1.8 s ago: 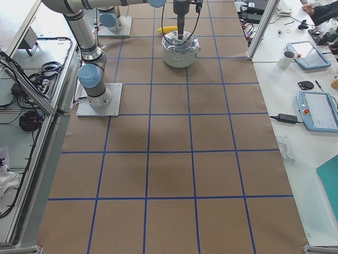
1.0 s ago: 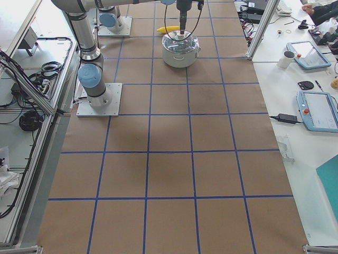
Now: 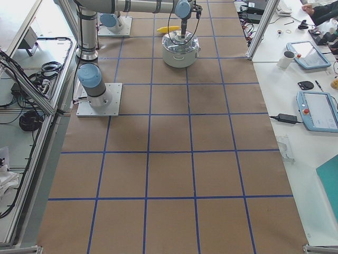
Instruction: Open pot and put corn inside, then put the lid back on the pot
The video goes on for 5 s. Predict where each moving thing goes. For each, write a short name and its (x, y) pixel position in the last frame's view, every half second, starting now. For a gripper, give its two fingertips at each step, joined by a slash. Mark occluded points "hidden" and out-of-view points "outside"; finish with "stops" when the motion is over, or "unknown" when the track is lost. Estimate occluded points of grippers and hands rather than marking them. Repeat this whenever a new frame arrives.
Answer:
yellow corn cob: (168, 29) (168, 29) (168, 29) (168, 29) (168, 29) (168, 29) (168, 26) (170, 19) (171, 11) (175, 17) (179, 27)
robot's left gripper: (175, 1)/(176, 7) (174, 8)/(175, 14) (173, 17)/(174, 23) (172, 23)/(173, 30) (171, 26)/(172, 33) (171, 29)/(172, 33) (171, 30)/(171, 32) (173, 22)/(174, 24) (179, 10)/(179, 12) (180, 18)/(180, 21) (183, 27)/(183, 30)
robot's right gripper: (184, 30)/(183, 39) (182, 34)/(181, 41) (182, 36)/(181, 41) (181, 36)/(181, 40) (184, 29)/(183, 34) (183, 33)/(183, 38) (179, 35)/(180, 40) (178, 36)/(179, 42) (178, 37)/(179, 43) stops

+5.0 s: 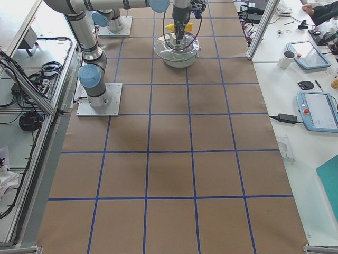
yellow corn cob: (179, 27) (180, 31) (181, 36) (182, 39) (182, 41) (181, 45) (181, 49) stops
robot's left gripper: (183, 27)/(183, 29) (186, 33)/(186, 35) (185, 39)/(185, 41) (184, 40)/(184, 43) (183, 42)/(183, 44) (184, 39)/(185, 45) (186, 34)/(188, 41) (190, 20)/(191, 27) (189, 3)/(189, 9) outside/(188, 0) outside/(188, 1)
robot's right gripper: (177, 39)/(178, 44) (176, 38)/(177, 43) (174, 39)/(175, 45) (174, 40)/(175, 46) (173, 42)/(175, 47) (172, 43)/(174, 48) (172, 44)/(174, 50) (173, 44)/(174, 49) (178, 36)/(178, 41) (179, 29)/(179, 33) (177, 33)/(177, 38)

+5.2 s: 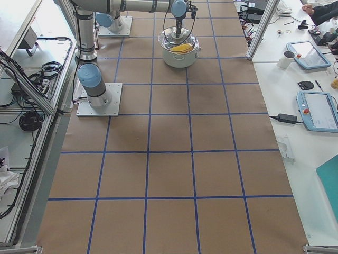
robot's right gripper: (177, 33)/(177, 38) (179, 34)/(179, 39) (179, 35)/(179, 39) (180, 36)/(180, 41) (181, 36)/(181, 41) (181, 36)/(181, 40) (181, 36)/(182, 40) (182, 36)/(182, 41) (182, 35)/(182, 42) (182, 29)/(182, 38) (179, 20)/(179, 30)

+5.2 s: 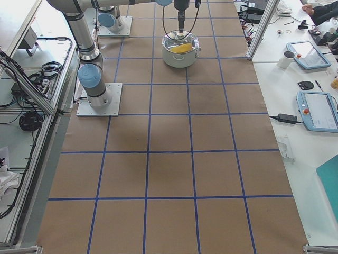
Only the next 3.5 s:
robot's right gripper: (182, 23)/(181, 33) (184, 31)/(185, 42) (182, 33)/(182, 43) (180, 32)/(181, 43) stops

